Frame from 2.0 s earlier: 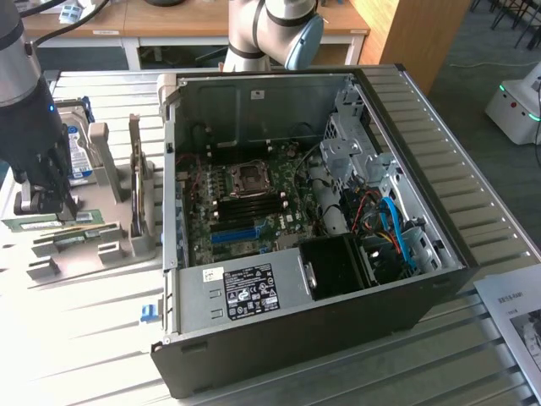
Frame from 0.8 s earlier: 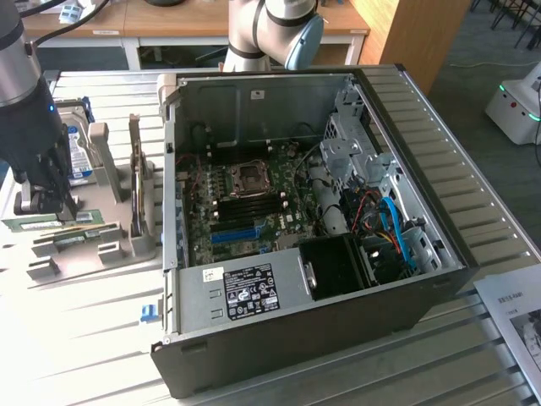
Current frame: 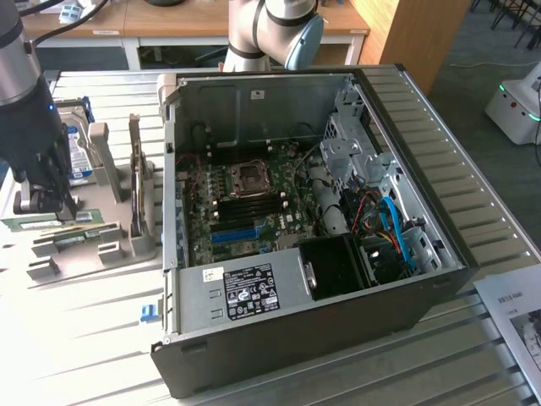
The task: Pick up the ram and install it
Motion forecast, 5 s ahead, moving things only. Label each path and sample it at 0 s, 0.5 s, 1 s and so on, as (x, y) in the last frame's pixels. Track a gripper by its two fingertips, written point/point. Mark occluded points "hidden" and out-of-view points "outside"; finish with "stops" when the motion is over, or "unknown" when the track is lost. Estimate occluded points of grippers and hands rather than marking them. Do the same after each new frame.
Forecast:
green RAM stick: (53, 221) (51, 218) (50, 216) (48, 214) (46, 210) (44, 206) (42, 202) (40, 198) (38, 194) (36, 190) (34, 186)
black robot gripper: (67, 220)/(68, 216) (66, 217)/(66, 213) (64, 215)/(65, 211) (63, 212)/(63, 208) (61, 209)/(61, 205) (59, 205)/(60, 201) (57, 201)/(57, 197) (55, 197)/(55, 193) (53, 193)/(53, 189) (51, 189)/(51, 185) (49, 185)/(49, 181)

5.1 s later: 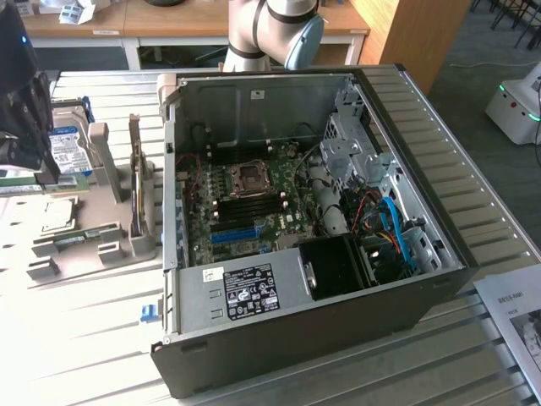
green RAM stick: (34, 185) (31, 181) (29, 176) (27, 171) (25, 167) (23, 164) (21, 160) (20, 157) (21, 157) (23, 156) (29, 154)
black robot gripper: (48, 184)/(49, 180) (46, 180)/(47, 175) (43, 175)/(44, 171) (40, 170)/(41, 166) (38, 166)/(39, 162) (36, 162)/(37, 158) (34, 159)/(35, 154) (33, 156)/(34, 151) (36, 155)/(36, 151) (38, 154)/(39, 150) (44, 152)/(45, 148)

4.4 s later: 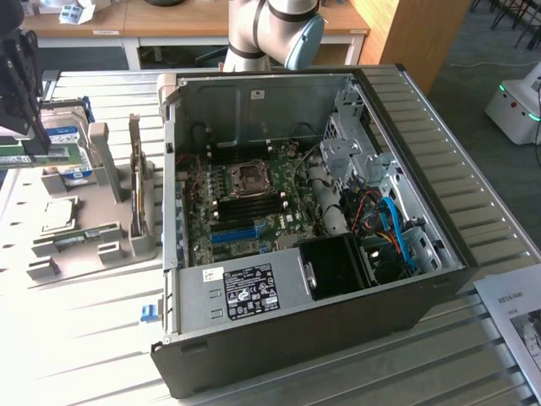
green RAM stick: (22, 156) (28, 154) (34, 152) (40, 149) (48, 148) (54, 145) (60, 143) (67, 140) (74, 139) (82, 137) (88, 135)
black robot gripper: (37, 155)/(38, 151) (43, 153)/(44, 148) (49, 151)/(50, 146) (56, 148)/(56, 144) (63, 146)/(64, 142) (71, 144)/(71, 140) (78, 142)/(79, 137) (85, 140)/(86, 135) (93, 138)/(94, 134) (100, 136)/(101, 132) (107, 135)/(108, 131)

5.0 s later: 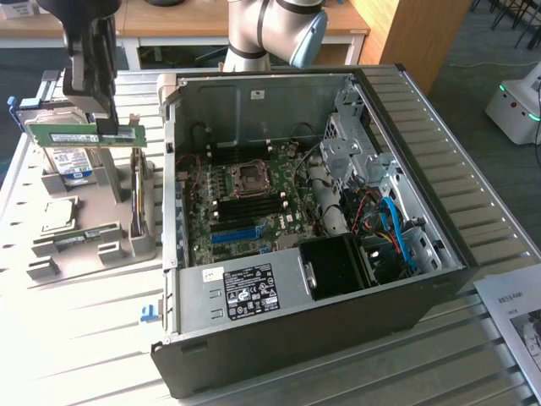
green RAM stick: (88, 135) (92, 135) (96, 135) (99, 135) (103, 134) (111, 134) (119, 133) (128, 133) (138, 132) (148, 131) (158, 130)
black robot gripper: (107, 135)/(108, 131) (111, 135)/(112, 131) (114, 134)/(115, 130) (117, 134)/(118, 130) (121, 134)/(122, 129) (129, 133)/(130, 129) (138, 133)/(138, 128) (146, 132)/(146, 128) (156, 131)/(156, 127) (166, 130)/(166, 126) (176, 129)/(176, 125)

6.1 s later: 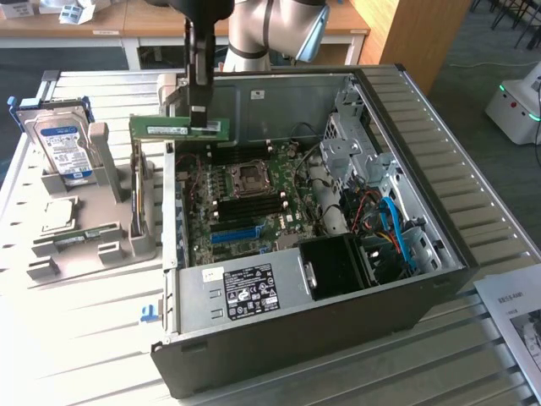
green RAM stick: (180, 129) (192, 127) (203, 126) (214, 125) (222, 125) (231, 124) (240, 123) (247, 123) stops
black robot gripper: (199, 128)/(199, 124) (210, 126)/(210, 122) (222, 125)/(222, 121) (232, 125)/(232, 121) (240, 124)/(240, 120) (250, 124)/(250, 119) (259, 123)/(259, 119) (266, 123)/(266, 118) stops

